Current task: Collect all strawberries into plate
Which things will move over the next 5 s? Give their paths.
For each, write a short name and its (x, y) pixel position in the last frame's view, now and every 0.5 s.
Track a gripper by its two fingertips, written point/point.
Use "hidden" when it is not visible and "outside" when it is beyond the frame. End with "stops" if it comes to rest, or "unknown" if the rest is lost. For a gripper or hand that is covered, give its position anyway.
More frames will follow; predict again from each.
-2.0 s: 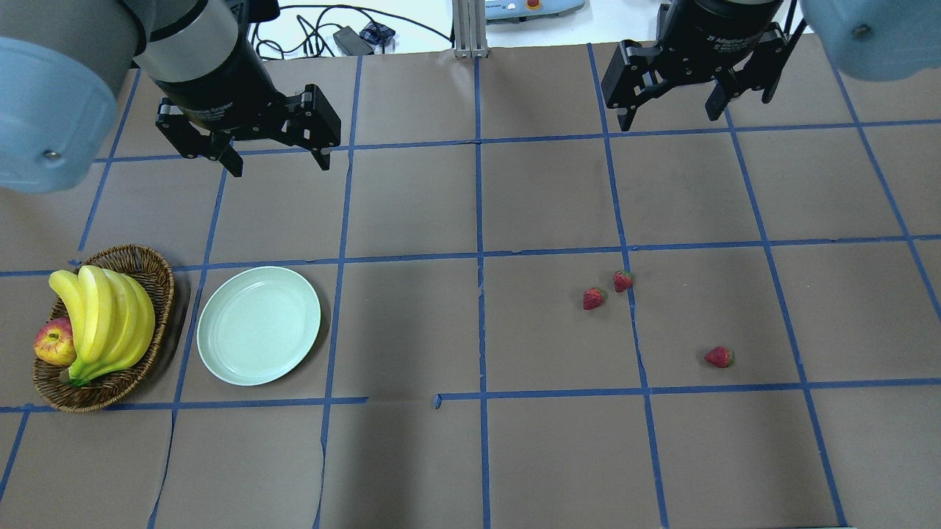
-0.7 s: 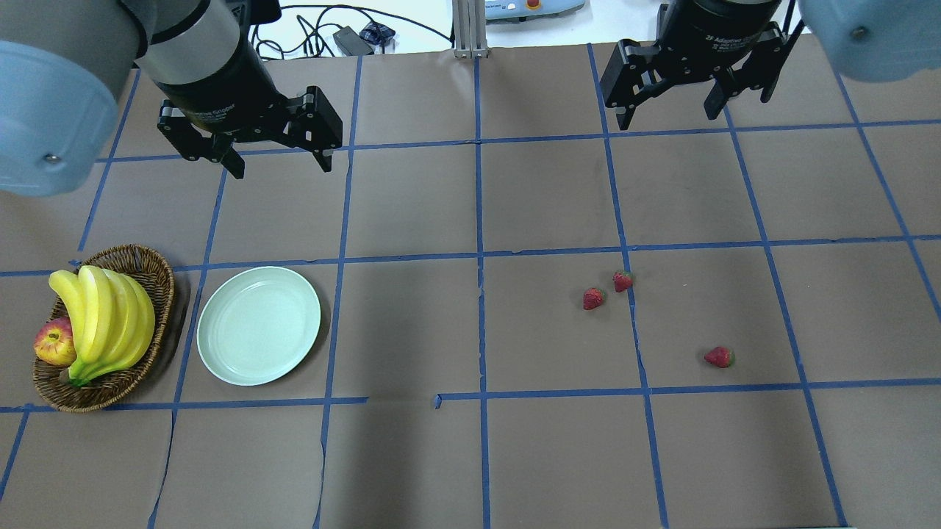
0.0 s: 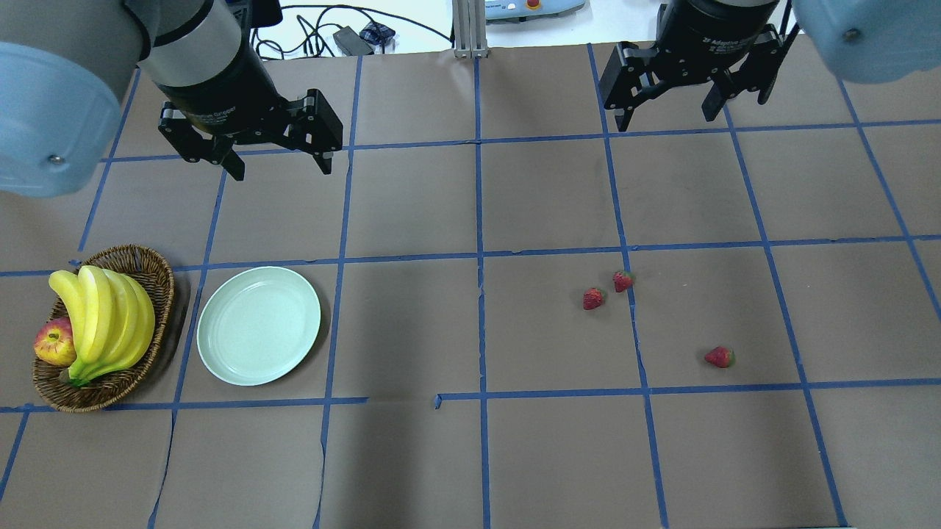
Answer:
red strawberry: (719, 357) (719, 357) (719, 357) (719, 357) (719, 357) (719, 357) (719, 351) (663, 313) (564, 278) (496, 285) (468, 292)
robot's right gripper: (623, 124)/(703, 115) (611, 168)/(683, 160) (634, 230)/(698, 224) (678, 284)/(736, 273) (692, 342)/(747, 332) (692, 360)/(743, 351) (703, 350)/(727, 347) (651, 287)/(674, 288) (550, 272)/(573, 275) (471, 280)/(494, 284) (457, 287)/(482, 292)

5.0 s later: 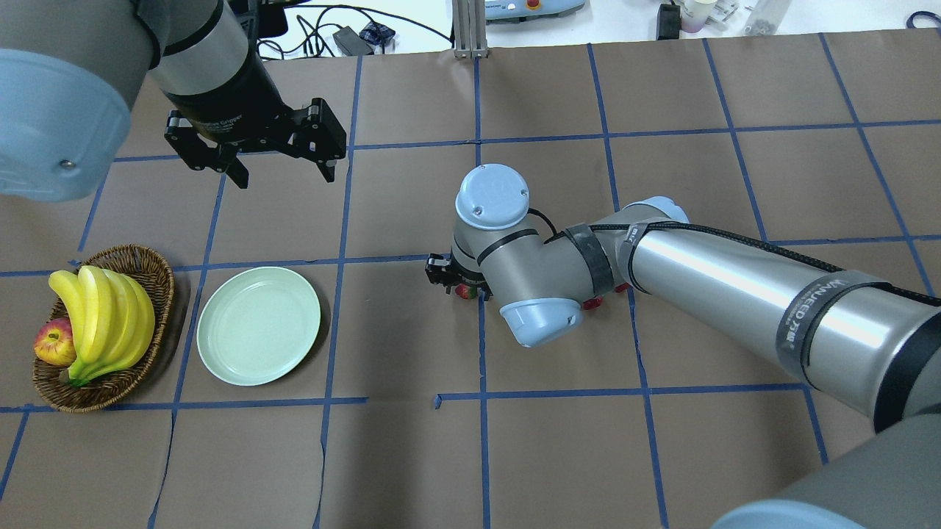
red strawberry: (622, 281) (622, 281) (622, 281) (622, 281) (622, 281) (614, 267) (585, 252) (476, 301) (448, 327) (437, 335) (437, 334)
robot's right gripper: (456, 286)/(484, 292) (476, 267)/(528, 275) (582, 261)/(637, 265) (604, 269)/(656, 275) (610, 277)/(644, 280) (616, 280)/(634, 282) (583, 248)/(601, 249) (470, 300)/(489, 300) (433, 337)/(451, 336) (440, 317)/(486, 316) (534, 276)/(590, 279)

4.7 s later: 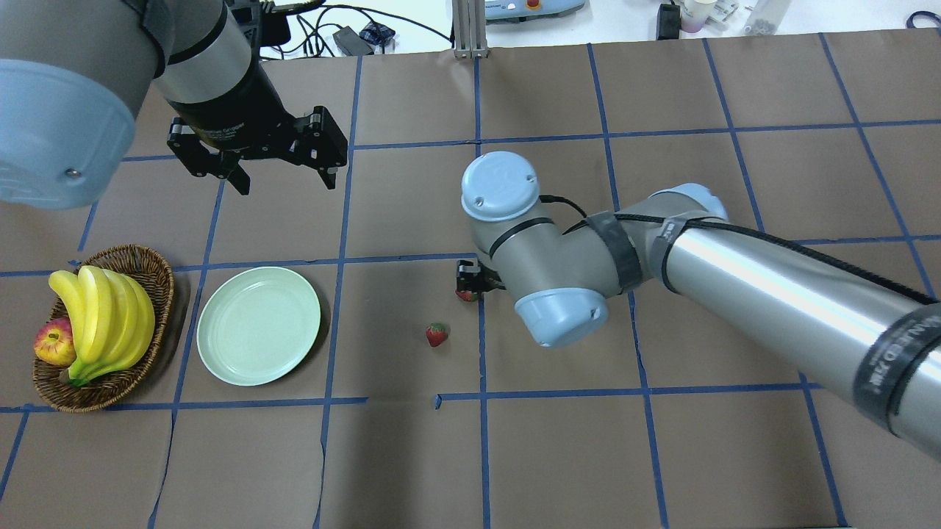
red strawberry: hidden hidden hidden (597, 298) (543, 270) (465, 260) (417, 282) (405, 294) stops
robot's right gripper: (483, 293)/(538, 295) (570, 276)/(625, 279) (578, 288)/(628, 292) (583, 297)/(615, 300) (557, 270)/(576, 274) (456, 254)/(475, 259) (406, 277)/(424, 282) (392, 285)/(422, 293) (441, 256)/(498, 261) (574, 183)/(643, 188) (622, 147)/(700, 149)

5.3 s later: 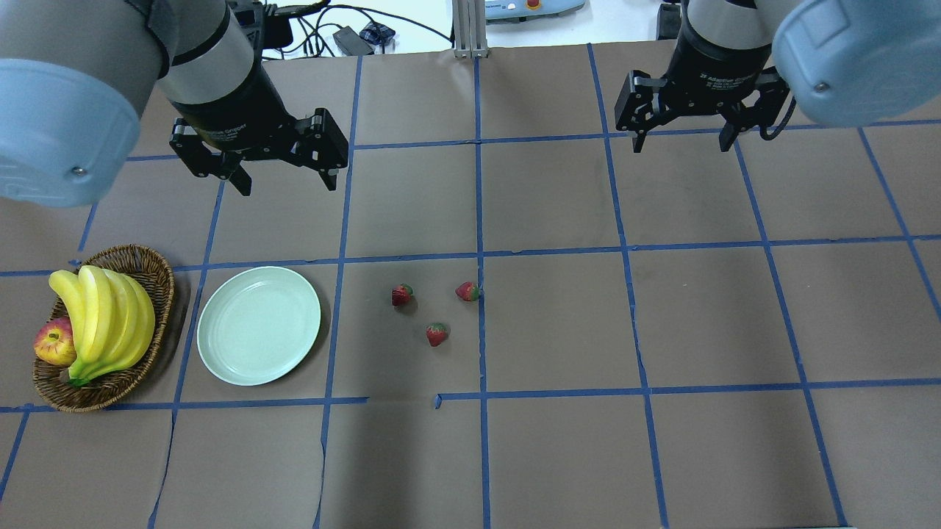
red strawberry: (403, 295) (403, 295) (403, 295) (403, 295) (403, 295) (403, 295) (363, 297) (306, 301) (282, 325) (290, 328) (290, 330)
robot's left gripper: (252, 189)/(330, 183) (268, 204)/(342, 197) (326, 233)/(387, 224) (358, 256)/(413, 249) (373, 285)/(419, 280) (388, 293)/(417, 291) (381, 289)/(400, 288) (302, 301)/(322, 303) (275, 324)/(297, 326) (318, 296)/(373, 296) (398, 312)/(447, 310)
robot's right gripper: (639, 145)/(718, 144) (639, 153)/(721, 153) (629, 160)/(709, 157) stops

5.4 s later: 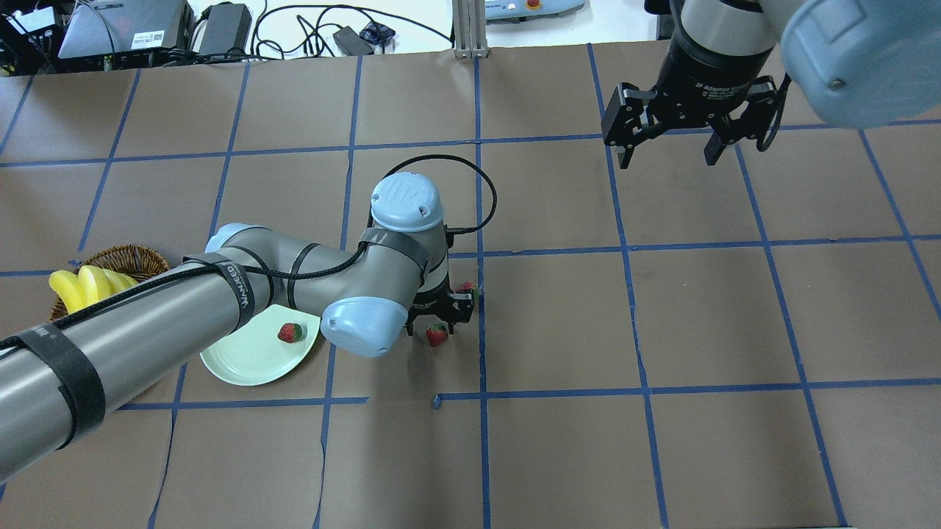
red strawberry: (468, 292) (468, 292) (468, 292) (468, 292) (468, 292) (468, 292) (468, 292) (468, 292) (455, 292) (387, 287) (314, 305)
red strawberry: (437, 334) (420, 331) (358, 314) (314, 304) (269, 294) (249, 289) (251, 288) (251, 288) hidden (251, 288) hidden
red strawberry: (291, 332) (291, 332) (291, 333) (286, 341) (280, 350) stops
robot's left gripper: (412, 330)/(449, 328) (410, 321)/(427, 321) (307, 301)/(326, 303) (270, 304)/(293, 307) (283, 296)/(333, 298) (384, 277)/(432, 268) (436, 288)/(476, 276) (445, 295)/(481, 283) (458, 293)/(478, 287) (386, 287)/(408, 286) (289, 312)/(311, 313)

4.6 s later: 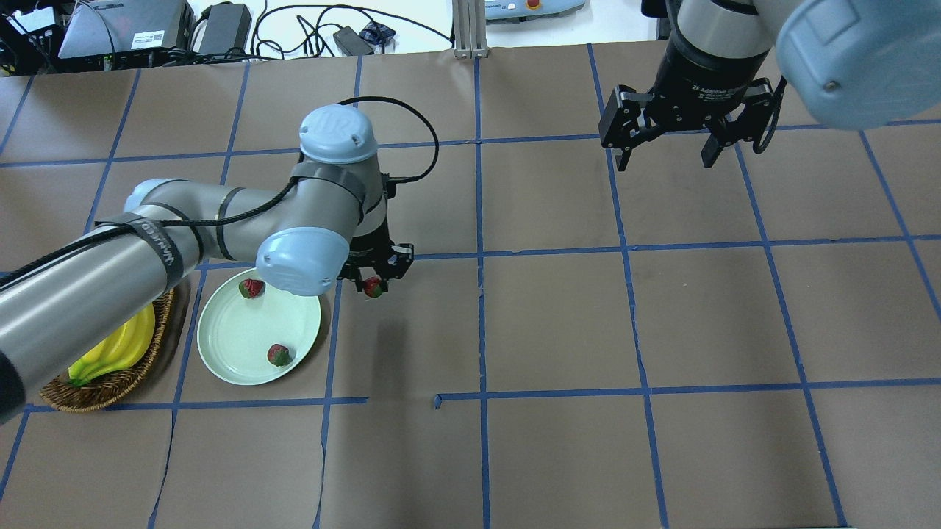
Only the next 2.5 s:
red strawberry: (373, 287) (309, 308) (293, 320) stops
robot's left gripper: (363, 288)/(385, 287) (281, 316)/(303, 317) (249, 282)/(304, 283) (239, 171)/(307, 169) (233, 131)/(307, 127) (222, 138)/(298, 135)
robot's right gripper: (623, 164)/(702, 161) (622, 163)/(702, 161) (622, 159)/(700, 156) (625, 149)/(704, 147) (628, 142)/(709, 139) (628, 126)/(709, 123)

